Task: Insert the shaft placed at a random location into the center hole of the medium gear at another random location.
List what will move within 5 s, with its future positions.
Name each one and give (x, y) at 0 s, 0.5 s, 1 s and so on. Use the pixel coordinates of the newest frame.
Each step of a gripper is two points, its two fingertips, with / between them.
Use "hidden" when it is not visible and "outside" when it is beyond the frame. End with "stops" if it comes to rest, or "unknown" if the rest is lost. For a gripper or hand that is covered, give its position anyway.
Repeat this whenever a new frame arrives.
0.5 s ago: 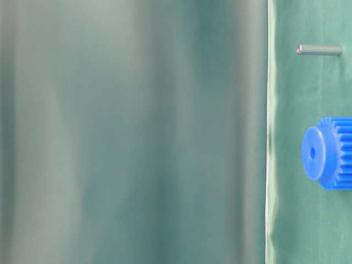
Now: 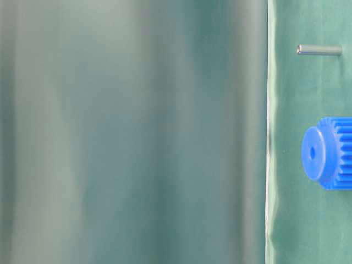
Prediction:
metal shaft: (320, 50) (320, 50) (320, 50) (320, 50) (320, 50) (316, 51) (295, 57) (272, 61) (272, 85) (273, 127) (274, 149)
black robot gripper: outside outside (297, 55)/(281, 51) (306, 56)/(290, 51) (307, 56)/(299, 53) (303, 57)/(298, 55) (281, 61)/(277, 60) (258, 66)/(253, 64) (257, 90)/(253, 88) (258, 132)/(254, 129) (258, 154)/(254, 152)

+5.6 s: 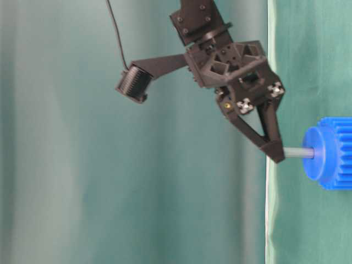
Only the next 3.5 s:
metal shaft: (294, 152) (310, 153) (320, 152) (323, 152) stops
black robot gripper: (279, 159)/(275, 157) (295, 159)/(290, 157) (305, 158)/(300, 156) (307, 159)/(302, 156) (308, 160)/(301, 156) (282, 166)/(267, 155) (269, 140)/(256, 131) (260, 120)/(248, 113)

